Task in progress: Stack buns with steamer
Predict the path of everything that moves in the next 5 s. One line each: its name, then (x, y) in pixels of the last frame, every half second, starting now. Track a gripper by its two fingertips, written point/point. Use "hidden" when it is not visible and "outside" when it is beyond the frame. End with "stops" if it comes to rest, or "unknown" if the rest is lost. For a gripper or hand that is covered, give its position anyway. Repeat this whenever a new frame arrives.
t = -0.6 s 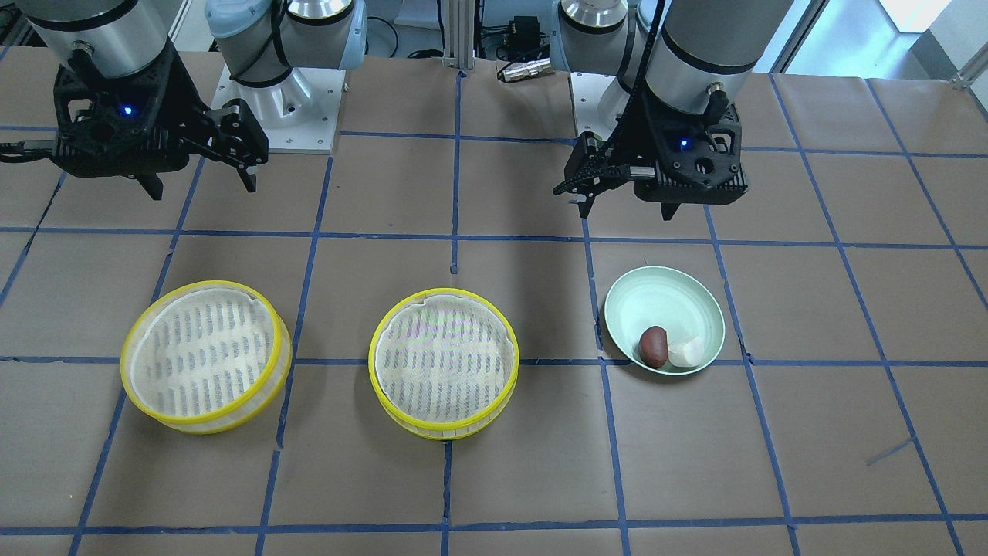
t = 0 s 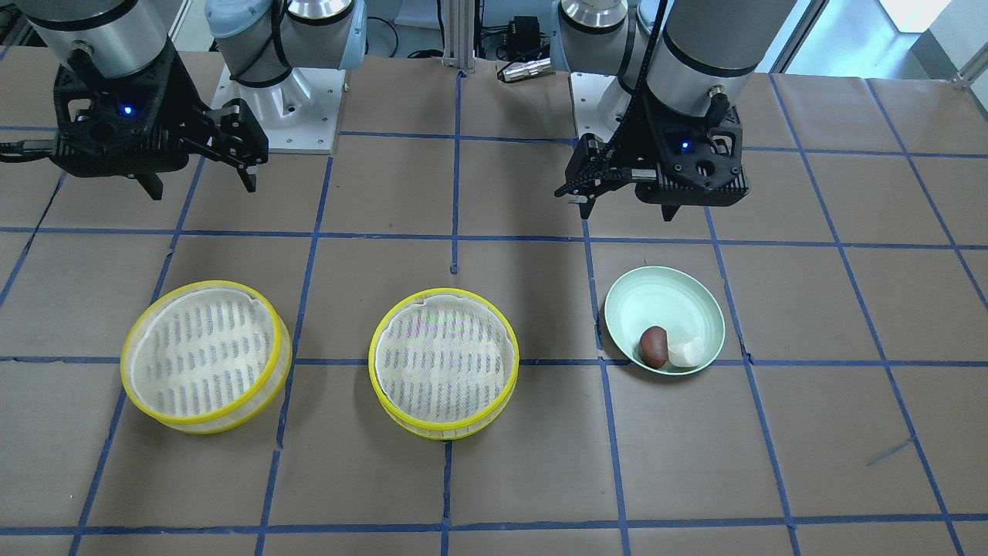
yellow-rimmed steamer tray: (205, 355) (205, 355) (205, 355) (205, 355) (205, 355) (205, 355) (204, 356) (195, 360) (186, 364) (212, 365) (291, 364)
white bun: (687, 351) (687, 351) (687, 351) (687, 351) (687, 351) (687, 351) (672, 352) (584, 359) (495, 366) (442, 371) (442, 371)
robot's left gripper: (660, 219)/(586, 215) (672, 252)/(602, 246) (723, 335)/(663, 313) (732, 378)/(683, 343) (708, 374)/(670, 340) (684, 359)/(677, 352) (700, 358)/(698, 356) (607, 347)/(604, 346) (478, 340)/(473, 339) (499, 346)/(450, 335) (647, 364)/(586, 353)
robot's right gripper: (249, 187)/(164, 194) (199, 209)/(114, 213) (141, 274)/(64, 281) (118, 316)/(49, 325) (145, 329)/(82, 336) (154, 341)/(96, 344) (138, 349)/(122, 350) (119, 355)/(113, 355) (108, 357)/(102, 358) (123, 363)/(116, 363) (185, 351)/(179, 350)

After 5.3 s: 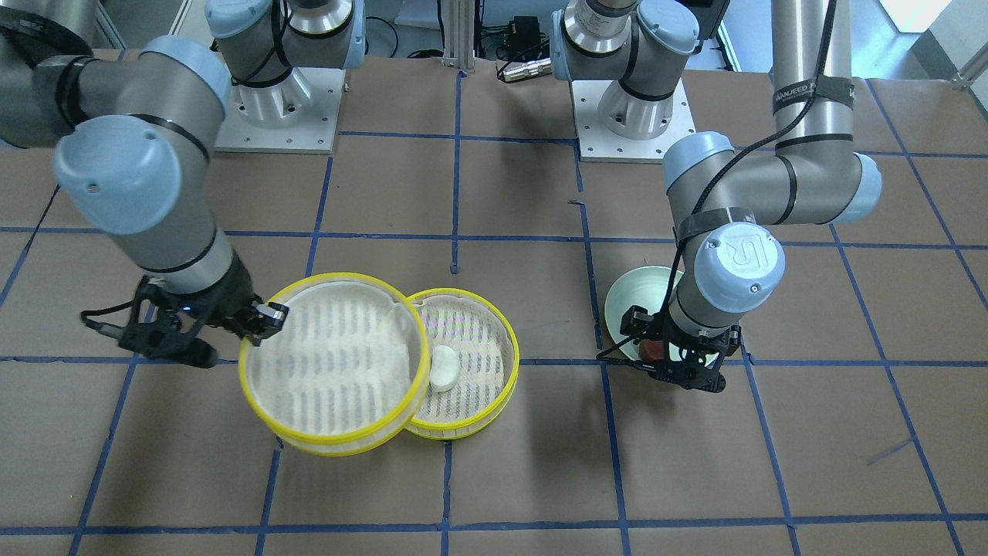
yellow-rimmed steamer tray: (335, 363) (389, 353) (428, 346) (437, 348) stops
brown bun: (653, 346) (653, 346) (652, 344) (649, 337) (617, 332) (540, 328) (486, 327) (462, 330) (438, 331) (415, 329) (411, 329)
robot's left gripper: (689, 364)/(631, 351) (675, 354)/(625, 339) (661, 358)/(642, 353) (653, 345)/(647, 343) (603, 326)/(597, 326) (512, 317)/(507, 317) (496, 317)/(467, 316) (516, 300)/(454, 294) (482, 301)/(417, 290) (545, 253)/(476, 243) (661, 222)/(588, 218)
robot's right gripper: (256, 338)/(250, 337) (344, 325)/(339, 323) (360, 325)/(354, 323) (368, 328)/(363, 326) (373, 326)/(367, 325) (376, 325)/(362, 321) (367, 329)/(308, 317) (286, 282)/(216, 274) (271, 260)/(198, 251) (251, 195)/(168, 189) (237, 165)/(150, 161)

